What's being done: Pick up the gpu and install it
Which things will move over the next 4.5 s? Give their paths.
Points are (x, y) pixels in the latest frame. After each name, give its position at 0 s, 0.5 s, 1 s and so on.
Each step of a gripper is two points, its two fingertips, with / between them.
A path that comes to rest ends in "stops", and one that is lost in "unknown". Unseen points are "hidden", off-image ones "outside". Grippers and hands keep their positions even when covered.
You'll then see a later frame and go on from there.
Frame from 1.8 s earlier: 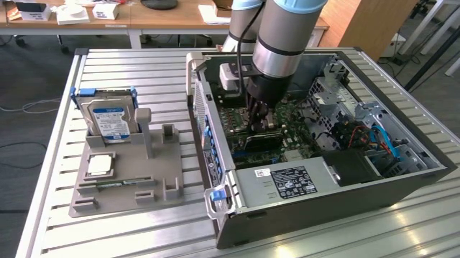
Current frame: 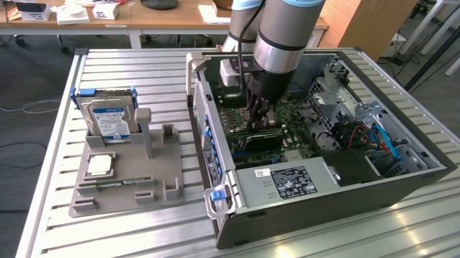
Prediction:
gripper: (252, 129)/(252, 125) (253, 128)/(252, 124) (253, 127)/(253, 123) (254, 126)/(253, 122) (256, 125)/(255, 121) (258, 124)/(257, 120) (260, 122)/(259, 119) (262, 121)/(261, 118) stops

